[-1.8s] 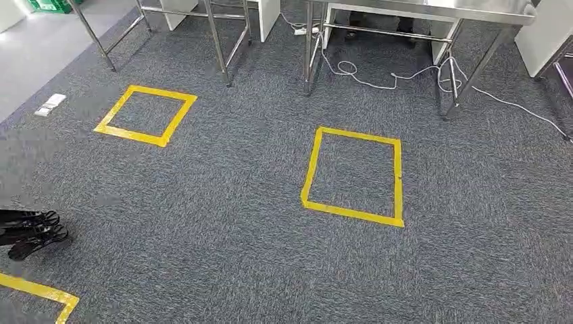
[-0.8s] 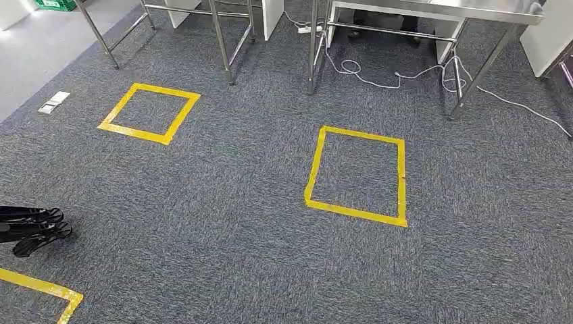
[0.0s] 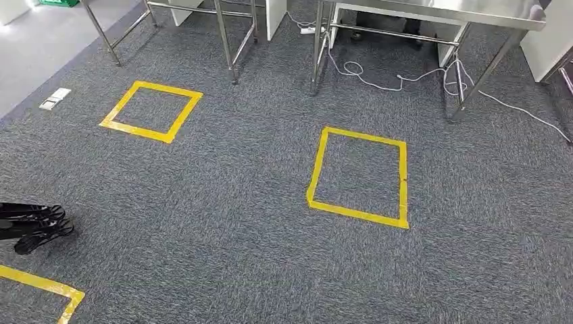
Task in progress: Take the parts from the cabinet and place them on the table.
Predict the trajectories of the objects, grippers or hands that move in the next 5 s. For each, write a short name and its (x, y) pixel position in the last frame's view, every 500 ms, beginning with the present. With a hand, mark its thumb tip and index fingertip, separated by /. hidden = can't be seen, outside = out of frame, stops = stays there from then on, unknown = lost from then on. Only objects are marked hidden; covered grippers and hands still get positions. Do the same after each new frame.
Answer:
left hand: outside outside outside outside outside outside outside (514, 43)/(522, 46) (465, 31)/(470, 34) (413, 16)/(417, 19) (369, 10)/(374, 13)
right hand: outside outside outside outside outside outside outside outside outside (526, 49)/(538, 52) (483, 43)/(493, 45)

